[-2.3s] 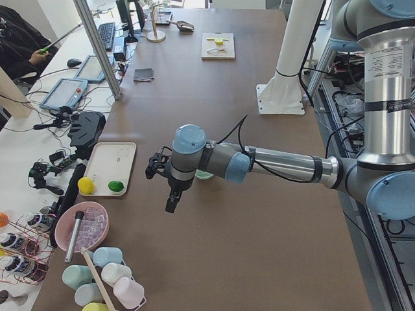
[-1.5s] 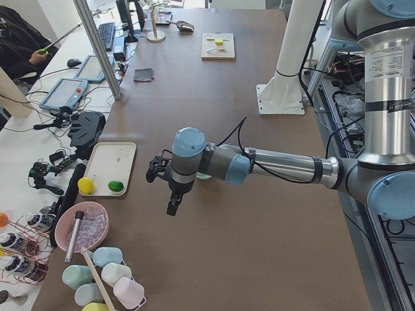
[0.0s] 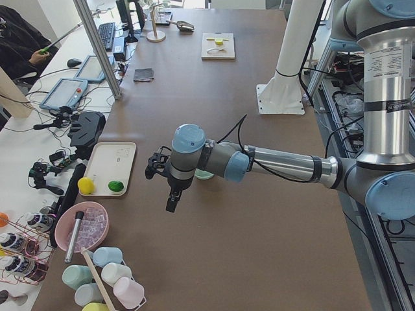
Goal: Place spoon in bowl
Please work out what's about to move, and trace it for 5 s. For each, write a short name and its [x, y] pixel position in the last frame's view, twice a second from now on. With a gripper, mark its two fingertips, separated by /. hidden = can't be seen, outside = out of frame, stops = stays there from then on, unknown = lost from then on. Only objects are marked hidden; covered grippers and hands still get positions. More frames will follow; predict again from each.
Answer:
light green bowl: [204, 168] [204, 168] [204, 168] hidden hidden hidden hidden [186, 99] [187, 92] [188, 93] [190, 96]
robot's left gripper: [171, 210]/[179, 189] [170, 194]/[179, 174] [181, 183]/[186, 163] [188, 185]/[193, 167] [193, 185]/[198, 168] [198, 177]/[200, 172] [196, 148]/[196, 147] [186, 112]/[186, 111] [188, 102]/[188, 101] [188, 105]/[188, 104] [189, 106]/[189, 103]
robot's right gripper: [209, 3]/outside [209, 3]/outside [209, 3]/outside [208, 3]/outside [208, 3]/outside [208, 3]/outside [202, 3]/outside [197, 13]/[197, 8] [199, 25]/[196, 20] [201, 31]/[199, 26] [204, 36]/[202, 31]

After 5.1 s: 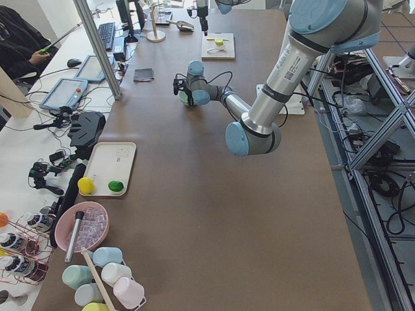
white spoon: [216, 50] [216, 50] [216, 50] [216, 50] [216, 50] [216, 50] [214, 51] [205, 53] [196, 56] [189, 63] [184, 84]
robot's left gripper: [189, 106]/[189, 102] [181, 106]/[182, 92] [169, 105]/[175, 93] [168, 108]/[174, 96] [167, 111]/[173, 99] [167, 113]/[173, 101] [167, 113]/[173, 101] [156, 121]/[164, 109] [144, 142]/[153, 130] [143, 158]/[152, 143] [146, 165]/[155, 150]
robot's right gripper: [205, 36]/[202, 32] [209, 40]/[206, 35] [211, 46]/[207, 41] [210, 50]/[206, 45] [211, 52]/[208, 47] [212, 52]/[210, 48] [211, 51]/[210, 50] [206, 47]/[205, 46] [192, 51]/[192, 50] [179, 64]/[179, 62] [175, 85]/[175, 84]

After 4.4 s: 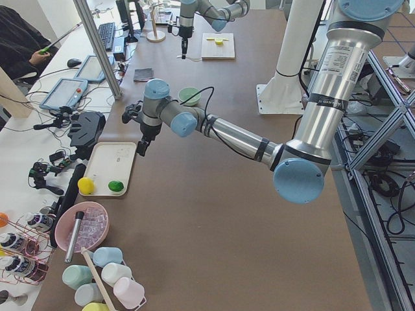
white spoon: [190, 58] [185, 79] [185, 88] [186, 91] [186, 94] stops
robot's left gripper: [142, 155]/[152, 141] [145, 163]/[155, 149] [147, 166]/[156, 151] [147, 167]/[156, 152] [147, 167]/[156, 152] [145, 167]/[155, 151] [147, 196]/[158, 176] [162, 217]/[170, 195] [165, 222]/[173, 199] stops
robot's right gripper: [182, 59]/[182, 58] [174, 82]/[175, 81] [179, 91]/[179, 89] [179, 92]/[179, 90] [177, 90]/[178, 85] [179, 63]/[179, 56] [185, 29]/[185, 24] [195, 14]/[193, 9] [199, 10]/[199, 5] [202, 7]/[202, 2] [202, 7]/[202, 2]

